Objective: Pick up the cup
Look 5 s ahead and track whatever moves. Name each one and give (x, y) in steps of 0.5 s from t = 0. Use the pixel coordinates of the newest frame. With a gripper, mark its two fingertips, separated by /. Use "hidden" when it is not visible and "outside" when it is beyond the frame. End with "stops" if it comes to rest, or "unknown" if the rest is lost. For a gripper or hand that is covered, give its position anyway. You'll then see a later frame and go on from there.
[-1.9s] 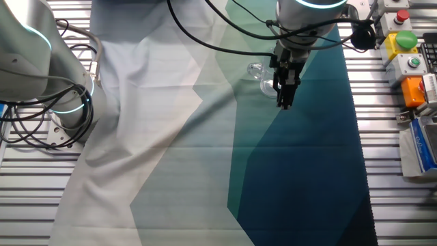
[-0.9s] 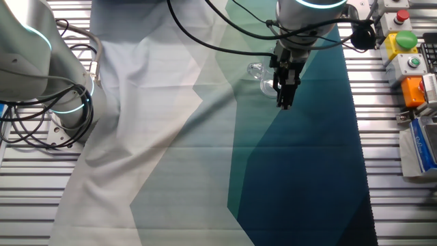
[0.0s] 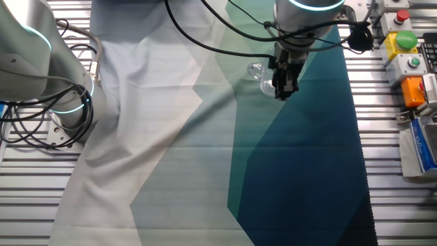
gripper: (278, 82)/(279, 97) (277, 89)/(277, 90) (278, 90)/(278, 90) (278, 90)/(278, 90) (278, 90)/(278, 90) (276, 89)/(277, 90) (279, 81)/(281, 87) (288, 67)/(291, 89) (300, 58)/(295, 88) stops

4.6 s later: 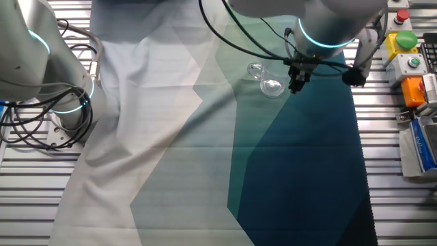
gripper: (301, 56)/(294, 85) (298, 57)/(295, 84) (297, 58)/(298, 84) (297, 58)/(297, 84) (298, 55)/(297, 83) (298, 46)/(295, 76) (299, 47)/(295, 75) (298, 46)/(295, 75) (299, 46)/(295, 75) (287, 48)/(284, 75) (273, 49)/(275, 75)

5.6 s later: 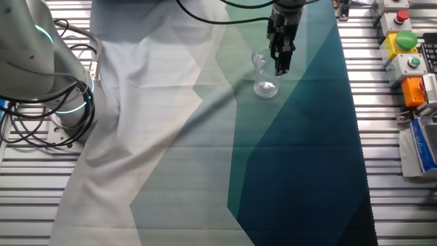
gripper: (273, 50)/(278, 74) (274, 46)/(282, 74) (278, 46)/(287, 75) (279, 46)/(289, 76) (279, 46)/(287, 78) (275, 50)/(282, 79) (272, 50)/(279, 79) stops

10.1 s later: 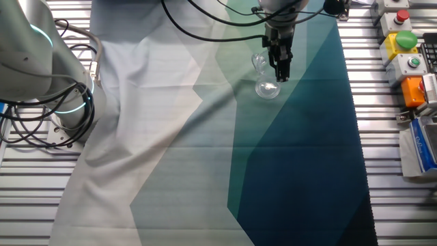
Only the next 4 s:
clear cup with handle: (270, 72) (270, 72) (270, 72) (272, 69) (274, 62) (278, 60) (282, 57) (283, 54) (283, 54)
gripper: (271, 51)/(279, 79) (271, 51)/(279, 80) (273, 50)/(281, 78) (274, 47)/(282, 75) (275, 38)/(286, 68) (279, 34)/(293, 65) (284, 29)/(303, 61) (283, 25)/(304, 57) (285, 25)/(303, 58)

